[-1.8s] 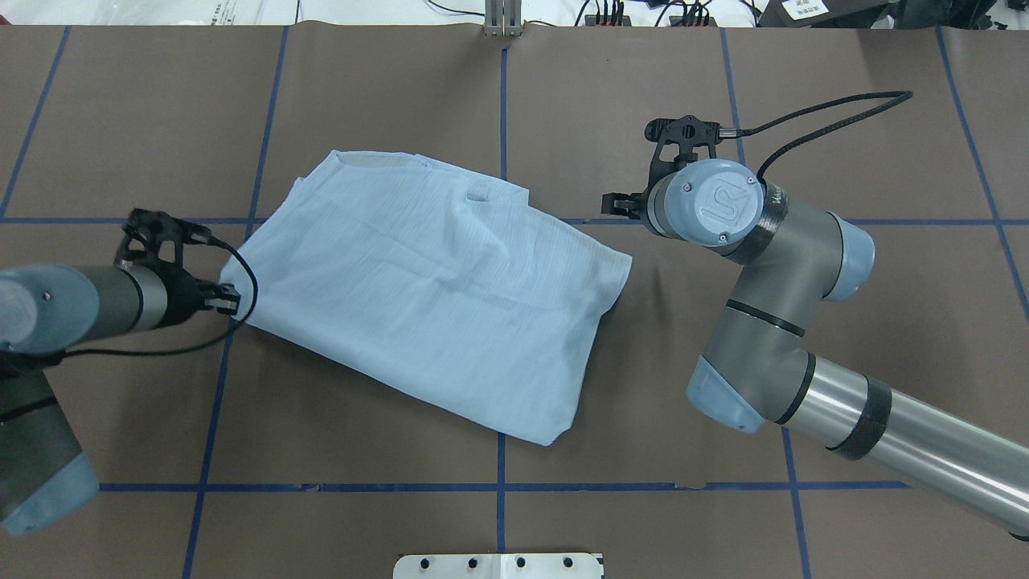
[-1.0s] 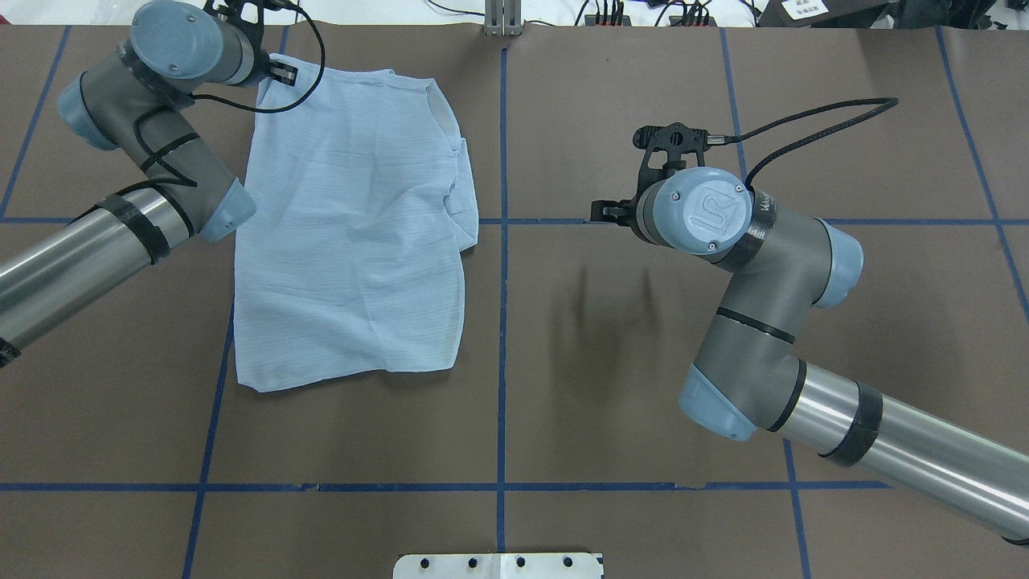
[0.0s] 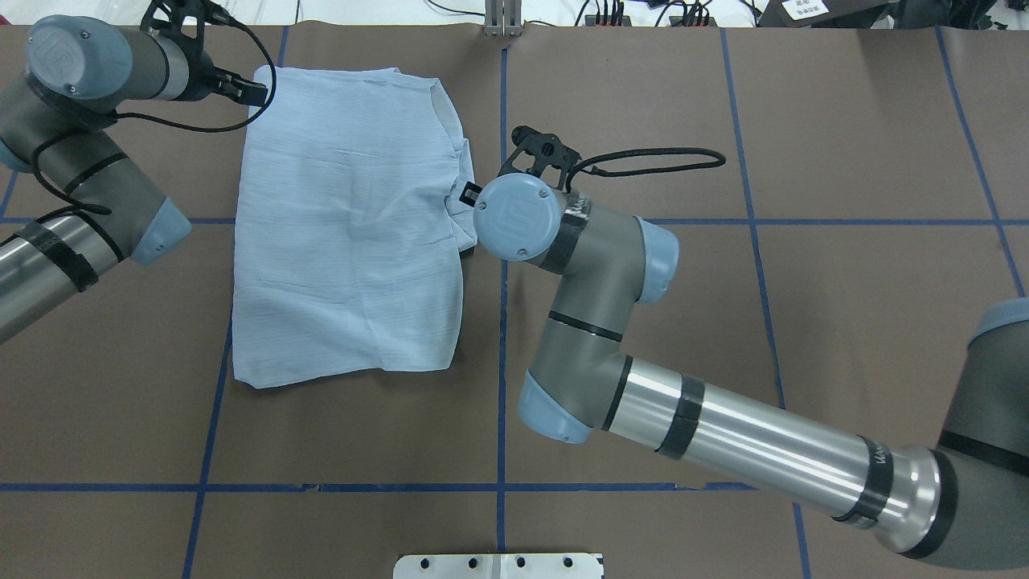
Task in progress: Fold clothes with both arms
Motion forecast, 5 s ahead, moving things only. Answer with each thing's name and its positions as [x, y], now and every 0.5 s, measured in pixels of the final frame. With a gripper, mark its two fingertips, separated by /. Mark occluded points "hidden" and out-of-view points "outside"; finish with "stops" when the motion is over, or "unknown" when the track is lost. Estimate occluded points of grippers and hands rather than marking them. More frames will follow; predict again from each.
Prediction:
light blue shirt: [349, 227] [349, 227] [349, 227] [349, 227] [365, 233] [405, 248] [445, 263] [486, 279] [507, 287] stops
robot's left gripper: [211, 66]/[264, 91] [208, 71]/[261, 95] [205, 77]/[257, 101] [205, 78]/[257, 102] [203, 81]/[255, 104] [201, 84]/[253, 108] [199, 86]/[252, 110] [200, 86]/[252, 110] [202, 85]/[254, 109] [227, 99]/[276, 120] [261, 177]/[310, 193]
robot's right gripper: [486, 203]/[537, 228] [461, 218]/[492, 239] [461, 226]/[486, 244] [461, 237]/[482, 252] [465, 241]/[465, 241] [481, 242]/[481, 242] [564, 272]/[564, 272] [628, 294]/[628, 294] [647, 299]/[648, 299] [632, 280]/[665, 291] [639, 272]/[700, 291]

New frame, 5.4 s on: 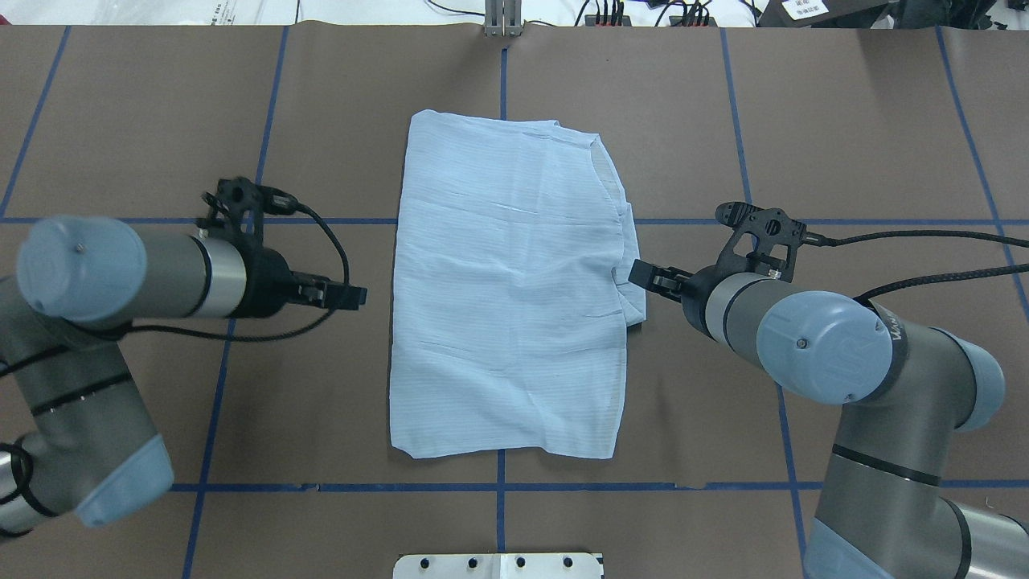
robot's left gripper: [314, 289]/[369, 302] [351, 389]/[409, 398] [379, 441]/[419, 445] [391, 438]/[425, 442] [385, 418]/[420, 420] [395, 416]/[427, 418] [406, 415]/[425, 416] [416, 414]/[416, 414] stops
robot's right gripper: [643, 272]/[705, 292] [650, 276]/[708, 296] [655, 278]/[711, 297] [653, 279]/[710, 298] [652, 280]/[708, 299] [651, 281]/[707, 300] [651, 281]/[707, 299] [649, 278]/[704, 300] [589, 310]/[637, 346] [546, 366]/[588, 405] [530, 399]/[573, 438]

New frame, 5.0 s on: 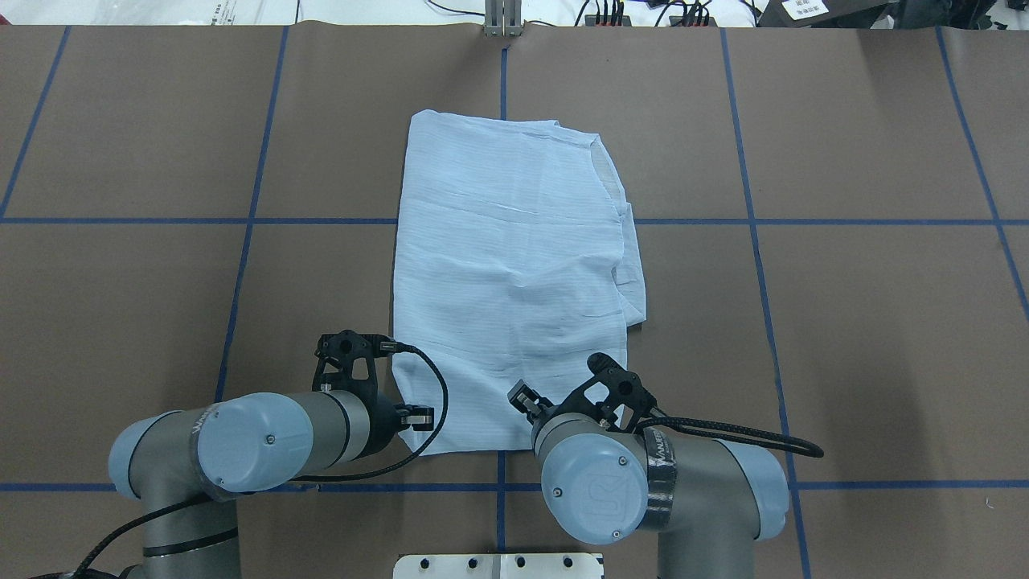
light blue shirt: [511, 288] [511, 288] [511, 288] [511, 288] [511, 288] [511, 289] [511, 291] [497, 332] [493, 346] [490, 334] [490, 331]
robot's left gripper: [419, 412]/[420, 412] [420, 411]/[420, 411] [419, 411]/[420, 411] [419, 411]/[419, 411] [418, 411]/[419, 411] [419, 411]/[420, 411] [429, 418]/[429, 418] [424, 441]/[424, 441] [413, 400]/[413, 400] [394, 307]/[395, 307] [400, 273]/[401, 273]
robot's right gripper: [531, 398]/[574, 437] [528, 415]/[571, 455] [529, 413]/[570, 452] [517, 402]/[550, 439] [526, 395]/[543, 415] [536, 398]/[537, 400] [540, 383]/[542, 384] [568, 400]/[570, 402] [552, 391]/[554, 393] [521, 319]/[523, 320] [517, 279]/[518, 280]

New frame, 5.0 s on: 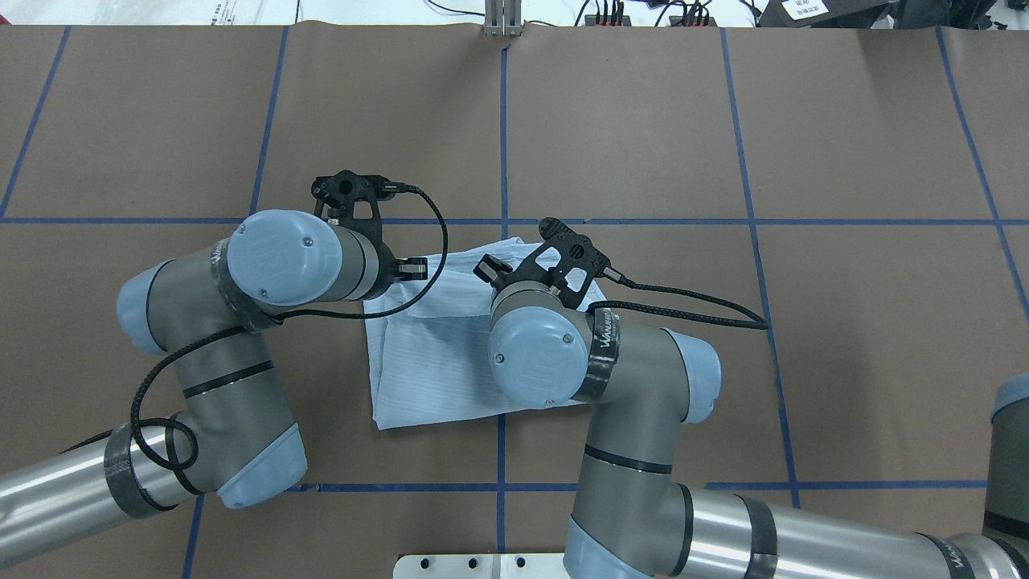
robot's left gripper: [400, 273]/[401, 273] [398, 272]/[399, 272] [398, 271]/[398, 271] [389, 272]/[390, 272] [360, 269]/[402, 275] [359, 313]/[418, 324] [357, 315]/[415, 327] [335, 236]/[393, 242] [310, 176]/[367, 186] [315, 175]/[373, 187] [207, 150]/[266, 177]
robot's right gripper: [517, 279]/[519, 281] [512, 267]/[514, 268] [502, 250]/[504, 252] [490, 240]/[506, 248] [482, 215]/[538, 239] [525, 203]/[584, 225] [532, 203]/[591, 224] [537, 207]/[596, 228] [538, 208]/[597, 229] [545, 207]/[604, 225] [660, 186]/[725, 191]

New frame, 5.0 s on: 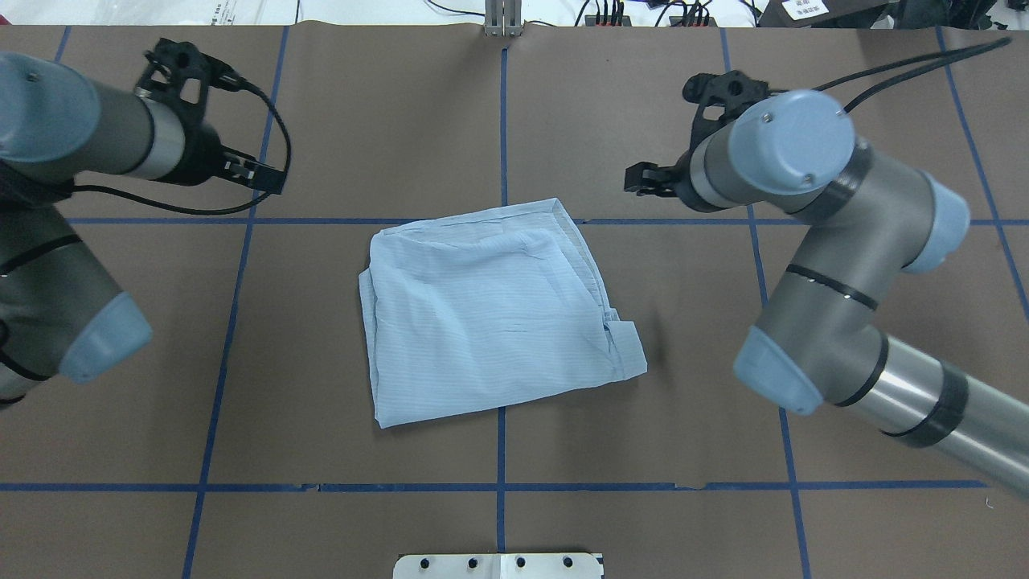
robot's left gripper: [216, 152]/[275, 178] outside/[47, 162] outside outside outside outside stops
robot's right gripper: [652, 187]/[716, 194] [876, 172]/[944, 158] outside outside outside stops

